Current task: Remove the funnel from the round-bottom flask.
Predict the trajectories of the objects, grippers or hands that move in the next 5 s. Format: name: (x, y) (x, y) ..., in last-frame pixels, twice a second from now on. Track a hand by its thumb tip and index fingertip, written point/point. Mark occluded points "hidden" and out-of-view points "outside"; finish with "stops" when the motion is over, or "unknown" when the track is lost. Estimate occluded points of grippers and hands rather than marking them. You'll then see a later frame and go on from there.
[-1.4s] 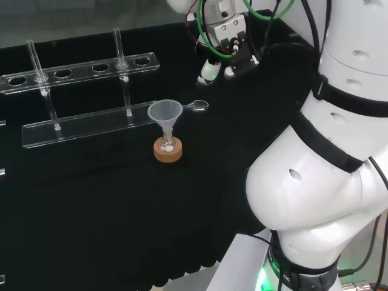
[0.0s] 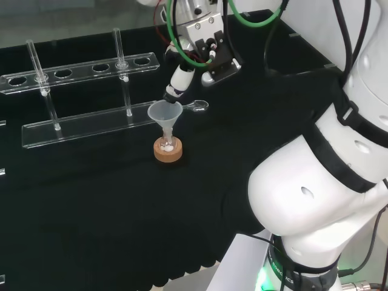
translucent plastic funnel: (166, 116) (166, 116) (166, 116) (166, 116) (166, 116) (166, 116) (166, 116) (166, 116) (164, 114) (164, 108) (162, 95)
white robot hand: (168, 100)/(168, 59) (161, 113)/(160, 70) (157, 120)/(154, 81) (157, 125)/(153, 89) (157, 129)/(152, 94) (160, 135)/(152, 97) (161, 137)/(151, 99) (166, 132)/(162, 113) (166, 130)/(163, 115) (165, 123)/(163, 109) (163, 110)/(161, 96)

